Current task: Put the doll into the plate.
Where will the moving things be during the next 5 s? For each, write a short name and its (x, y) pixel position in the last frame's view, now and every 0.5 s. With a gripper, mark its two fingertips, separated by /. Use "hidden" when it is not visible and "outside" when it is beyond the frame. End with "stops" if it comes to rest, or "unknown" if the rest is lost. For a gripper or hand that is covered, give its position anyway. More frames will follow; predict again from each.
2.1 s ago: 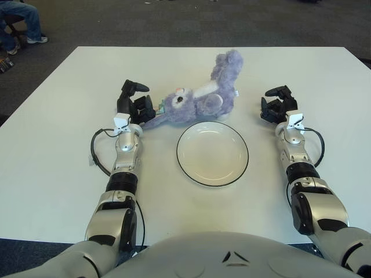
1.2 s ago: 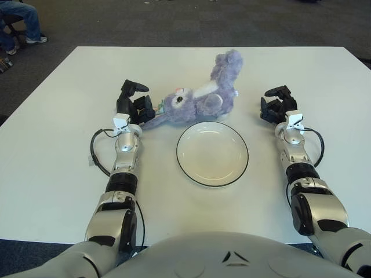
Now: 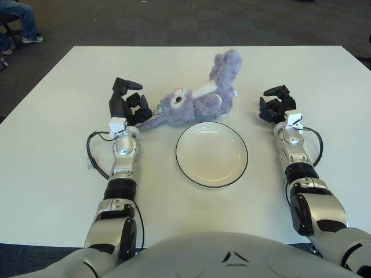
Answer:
left gripper: (143, 96)/(142, 88) (150, 103)/(146, 92) (154, 108)/(144, 86) (155, 110)/(139, 73) (157, 112)/(135, 63) (161, 113)/(134, 55) (167, 120)/(151, 63) (174, 128)/(166, 74) (179, 135)/(178, 83) (179, 136)/(182, 85) (181, 131)/(183, 81)

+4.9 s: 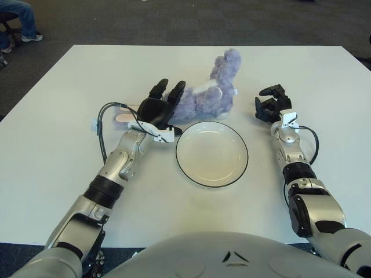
left gripper: (182, 132)/(184, 82) (180, 128)/(182, 77) (181, 125)/(183, 75) (187, 121)/(189, 70) (194, 121)/(196, 70) (201, 122)/(203, 74) (201, 123)/(204, 76) (199, 122)/(203, 75) (195, 121)/(198, 74) (192, 119)/(198, 76) (191, 116)/(196, 78)

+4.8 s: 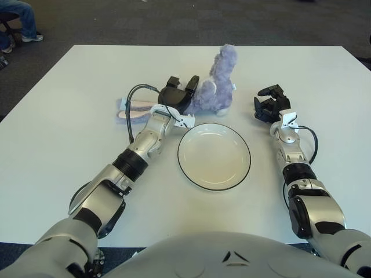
purple plush rabbit doll: (195, 92) (193, 91) (192, 90) (192, 91) (192, 91) (191, 91) (191, 91) (190, 91) (188, 91) (188, 88) (190, 83)
left gripper: (191, 117)/(197, 76) (190, 114)/(193, 80) (189, 112)/(191, 83) (189, 112)/(191, 83) (189, 112)/(191, 83) (189, 112)/(190, 83) (189, 112)/(190, 83) (187, 112)/(188, 82) (183, 110)/(184, 80) (182, 107)/(182, 75) (183, 106)/(183, 71)

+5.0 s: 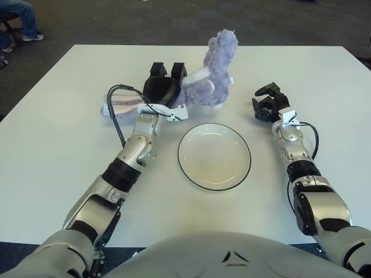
purple plush rabbit doll: (190, 83) (191, 79) (193, 82) (199, 96) (211, 115) (218, 126) (220, 128) stops
left gripper: (183, 106)/(183, 71) (185, 108)/(181, 69) (186, 114)/(182, 72) (188, 127)/(187, 84) (195, 143)/(198, 100) (198, 153)/(204, 110) (199, 155)/(206, 112) (201, 155)/(207, 113) (202, 156)/(208, 113) (203, 157)/(209, 113) (205, 158)/(211, 111)

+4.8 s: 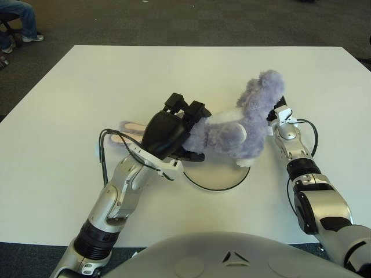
left gripper: (204, 158)/(210, 114) (206, 159)/(214, 108) (208, 160)/(217, 102) (208, 159)/(219, 96) (204, 152)/(210, 88) (197, 141)/(197, 79) (177, 120)/(169, 67) (158, 100)/(142, 55) (145, 90)/(126, 50) (138, 87)/(118, 53) (129, 87)/(123, 71)

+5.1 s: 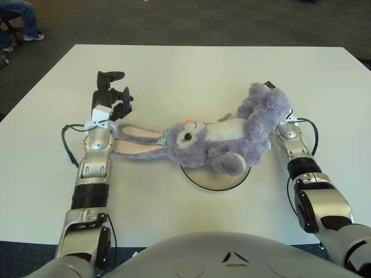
left gripper: (128, 87)/(124, 75) (128, 88)/(129, 79) (128, 89)/(133, 84) (128, 91)/(135, 87) (129, 94)/(136, 90) (134, 101)/(139, 97) (139, 106)/(144, 103) (141, 106)/(145, 102) (141, 104)/(145, 100) stops

